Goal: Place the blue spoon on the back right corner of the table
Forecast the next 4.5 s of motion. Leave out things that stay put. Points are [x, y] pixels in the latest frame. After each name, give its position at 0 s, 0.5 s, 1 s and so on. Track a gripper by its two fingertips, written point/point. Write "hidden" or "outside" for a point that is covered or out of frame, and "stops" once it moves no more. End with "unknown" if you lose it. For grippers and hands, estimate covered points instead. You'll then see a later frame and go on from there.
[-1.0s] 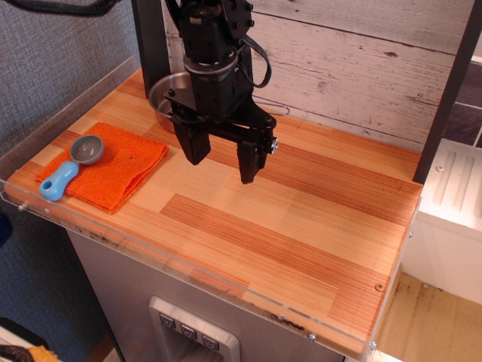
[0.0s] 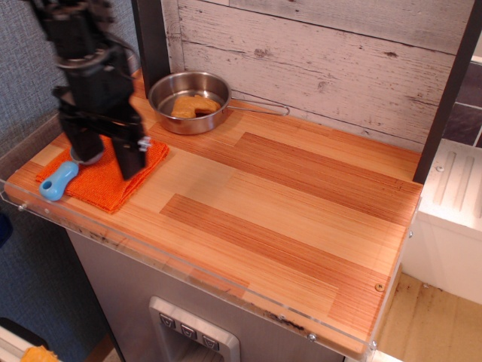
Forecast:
blue-handled spoon with grey bowl: [72, 167] [72, 167] [72, 167] [74, 167] [81, 166] [147, 152] [254, 132] [300, 155] [346, 179] [344, 177]
black robot gripper: [87, 160]/[129, 179] [49, 166]/[85, 186] [37, 172]/[72, 191] [48, 180]/[74, 196] [59, 180]/[73, 189] [129, 165]/[146, 173] [242, 145]/[263, 151] [284, 166]/[311, 174] [327, 187]/[359, 197] [304, 157]/[357, 175]

